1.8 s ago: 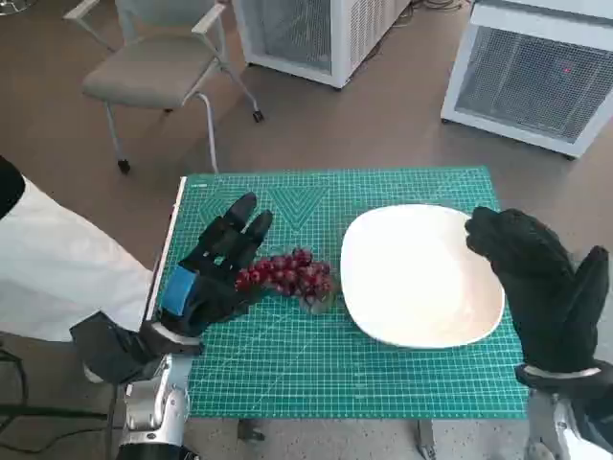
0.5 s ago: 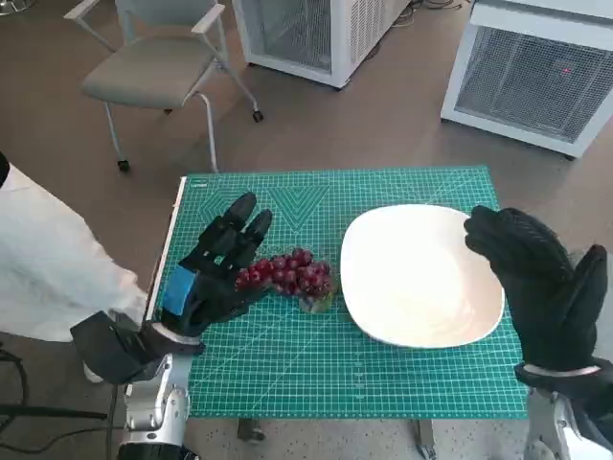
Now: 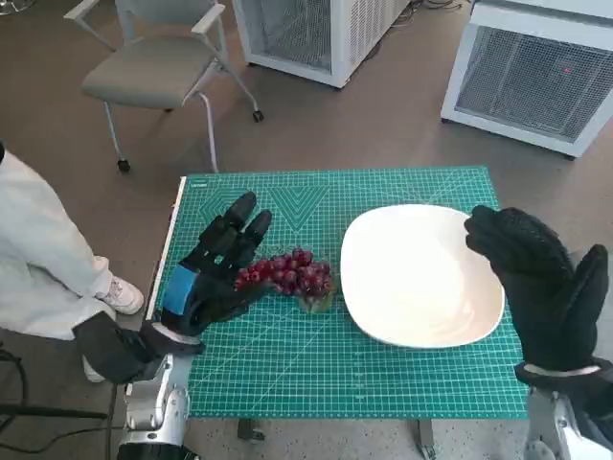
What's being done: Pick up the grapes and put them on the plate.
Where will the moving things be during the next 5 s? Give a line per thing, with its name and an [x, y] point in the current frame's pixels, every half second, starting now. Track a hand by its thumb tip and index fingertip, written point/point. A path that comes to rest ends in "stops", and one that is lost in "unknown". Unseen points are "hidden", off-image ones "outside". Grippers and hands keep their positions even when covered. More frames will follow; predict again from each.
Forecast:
left robot hand: [269, 286]/[269, 213] [275, 295]/[264, 204] [274, 311]/[285, 213] [291, 310]/[308, 220] [299, 305]/[320, 227] [300, 302]/[320, 230] [298, 300]/[316, 237] [297, 297]/[317, 242] [295, 294]/[318, 246] [293, 291]/[315, 246] [291, 288]/[313, 242]

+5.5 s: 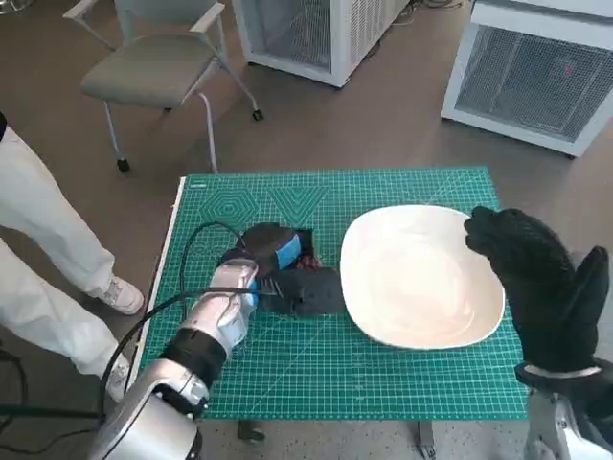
bunch of red grapes: [284, 269] [286, 247] [290, 232] [320, 235] [395, 240] [413, 242] [432, 245] [435, 257] [433, 272] [431, 286] [432, 290]
left robot hand: [290, 286]/[310, 238] [290, 269]/[315, 210] [293, 260]/[321, 190] [321, 265]/[350, 193] [393, 270]/[430, 194] [412, 271]/[452, 197] [432, 271]/[473, 201] [426, 267]/[464, 192] [414, 261]/[448, 181] [402, 255]/[432, 170] [367, 259]/[388, 176]
right robot hand: [600, 249]/[481, 210] [602, 248]/[481, 208] [603, 248]/[482, 208] [604, 250]/[483, 209] [607, 253]/[485, 209] [610, 263]/[492, 211] [611, 272]/[500, 214] [611, 274]/[501, 215] [611, 273]/[500, 215] stops

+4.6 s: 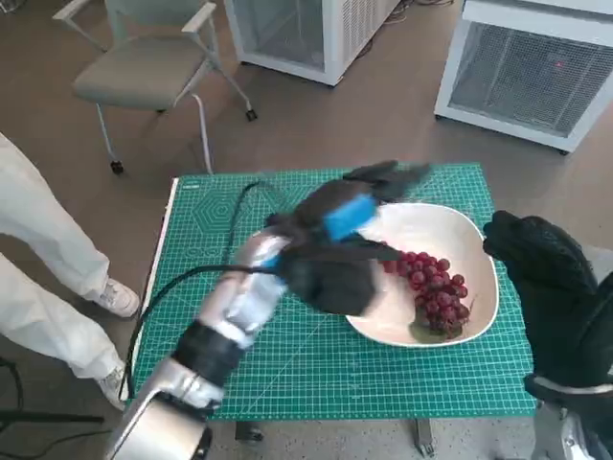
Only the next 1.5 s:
left robot hand: [399, 254]/[429, 168] [359, 260]/[377, 178] [319, 266]/[326, 189] [287, 270]/[284, 197]
right robot hand: [611, 272]/[500, 215] [611, 267]/[498, 215] [611, 263]/[496, 215] [611, 259]/[494, 215]

